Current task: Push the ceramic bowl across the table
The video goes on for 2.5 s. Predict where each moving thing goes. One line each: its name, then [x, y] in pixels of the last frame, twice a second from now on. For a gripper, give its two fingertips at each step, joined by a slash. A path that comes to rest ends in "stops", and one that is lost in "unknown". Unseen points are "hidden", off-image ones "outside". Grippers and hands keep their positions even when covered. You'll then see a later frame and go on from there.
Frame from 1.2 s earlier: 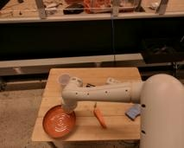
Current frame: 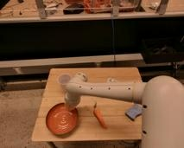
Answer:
orange ceramic bowl: [62, 119] [63, 118] [65, 116] [67, 114] [68, 113] [68, 112]
robot's right gripper: [68, 110]/[67, 110] [69, 109]/[68, 109] [69, 108]/[68, 108] [71, 106]/[70, 106] [72, 106]/[71, 105] [74, 105]/[73, 105]

